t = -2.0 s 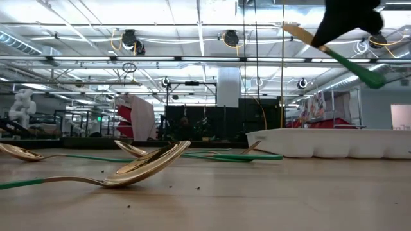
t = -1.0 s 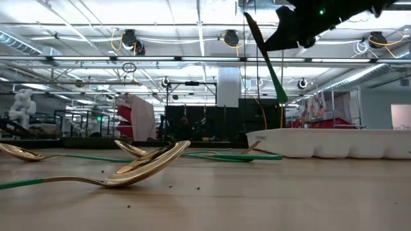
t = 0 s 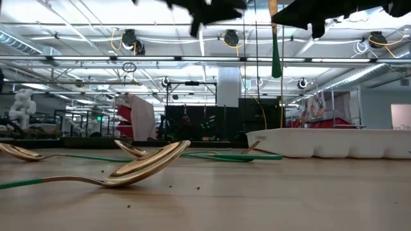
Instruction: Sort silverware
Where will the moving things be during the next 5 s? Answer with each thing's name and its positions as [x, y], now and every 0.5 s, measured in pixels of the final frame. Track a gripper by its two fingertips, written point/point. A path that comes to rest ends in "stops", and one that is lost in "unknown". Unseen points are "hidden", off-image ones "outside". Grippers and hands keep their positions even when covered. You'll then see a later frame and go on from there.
gold knife with green handle: [275, 34] [277, 32] [277, 32] [277, 32] [277, 31] [277, 31] [275, 40] [273, 50] [277, 61] [301, 78] [309, 92]
robot's left gripper: [245, 16]/[249, 7] [255, 34]/[256, 25] [268, 24]/[267, 15] [276, 28]/[276, 19] [277, 27]/[276, 19] [278, 24]/[278, 22] [278, 30]/[278, 30] [273, 51]/[273, 51] [270, 67]/[270, 67] [288, 92]/[288, 92] [320, 102]/[320, 102]
robot's right gripper: [271, 19]/[271, 19] [273, 17]/[273, 17] [272, 17]/[272, 17] [272, 16]/[272, 16] [272, 16]/[272, 16] [271, 15]/[271, 15] [275, 16]/[276, 17] [283, 2]/[286, 7] outside outside outside

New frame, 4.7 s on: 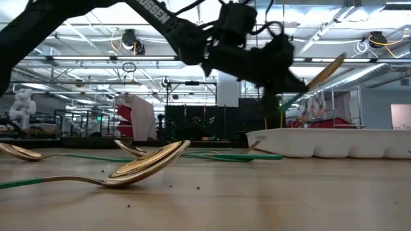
gold knife with green handle: [311, 85] [307, 96] [304, 107] [302, 117] [303, 126] [304, 131] [305, 132] [308, 128] [309, 127] [311, 129] [308, 130]
robot's left gripper: [309, 89]/[309, 89] [320, 105]/[320, 105] [310, 108]/[310, 108] [300, 114]/[300, 114] [300, 130]/[300, 130] [300, 136]/[300, 136] [304, 135]/[303, 136] [305, 135]/[304, 136] [308, 132]/[308, 134] [308, 135]/[307, 137] [304, 137]/[302, 141]

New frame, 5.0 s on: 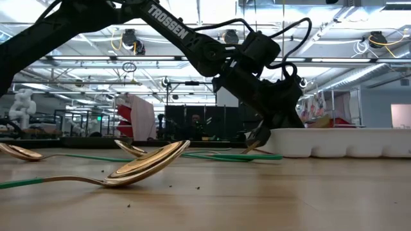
gold fork with green handle: [204, 150] [204, 150] [204, 150] [204, 150] [204, 150] [204, 150] [204, 150] [204, 150] [204, 150] [207, 118] [236, 58]
robot's left gripper: [304, 137]/[302, 141] [296, 134]/[294, 138] [298, 132]/[296, 136] [284, 43]/[284, 46] [251, 81]/[251, 79] [206, 115]/[208, 115] [199, 130]/[201, 130] [194, 157]/[196, 157] [194, 155]/[194, 155] [210, 120]/[210, 120] [246, 56]/[246, 56]
robot's right gripper: outside outside outside outside outside outside/[307, 11] outside/[308, 17] outside/[308, 16] outside/[306, 11] outside/[308, 11] outside/[315, 5]

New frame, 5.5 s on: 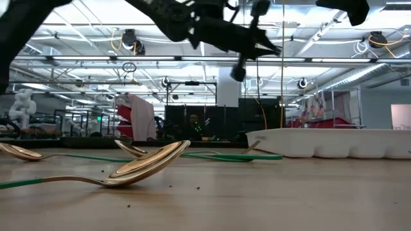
gold fork with green handle: [274, 51] [298, 76] [307, 91] [315, 102] [318, 112] [320, 121] [319, 125] [317, 128] stops
robot's left gripper: [280, 51]/[280, 51] [307, 77]/[307, 77] [306, 90]/[306, 90] [323, 96]/[323, 96] [323, 111]/[323, 111] [324, 117]/[324, 117] [334, 120]/[337, 116] [337, 98]/[339, 94] [312, 28]/[312, 24] outside outside
robot's right gripper: outside/[315, 4] outside/[315, 1] outside/[314, 0] outside outside/[314, 0] outside/[314, 0] outside [320, 10]/[321, 26] [359, 68]/[356, 76] [332, 94]/[325, 96] [311, 122]/[302, 124]

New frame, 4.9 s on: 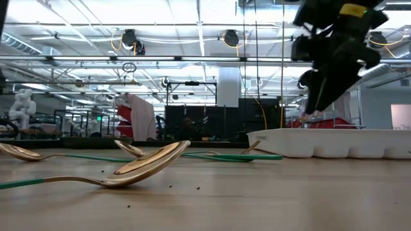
gold fork with green handle: [317, 128] [317, 128] [317, 128] [317, 116] [318, 105] [318, 103] [321, 129] [317, 121] [313, 119] [315, 124] [319, 129]
robot's right gripper: [316, 113]/[307, 116] [320, 138]/[309, 141] [329, 151]/[316, 154] [323, 141]/[322, 141] [291, 91]/[291, 91] [297, 104]/[297, 104] [310, 134]/[310, 134] [300, 121]/[300, 121] [304, 124]/[304, 124] [300, 119]/[300, 119] [306, 124]/[306, 124]

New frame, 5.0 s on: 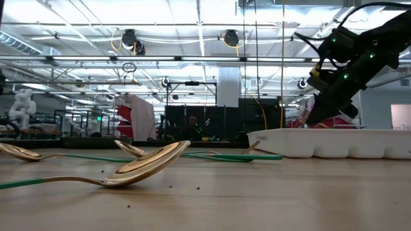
gold fork with green handle: [319, 129] [324, 95] [318, 41] [304, 15] [293, 16] [290, 15] [302, 9] [298, 10] stops
robot's left gripper: outside outside outside [273, 8]/[273, 3] [289, 6]/[289, 2] [295, 11]/[295, 7] [293, 9]/[293, 5] [291, 5]/[290, 2] [290, 9]/[291, 5] [286, 12]/[287, 9] [290, 9]/[290, 5]
robot's right gripper: [306, 124]/[306, 124] [297, 85]/[297, 85] [294, 21]/[294, 21] [285, 3]/[285, 3] outside outside outside outside stops

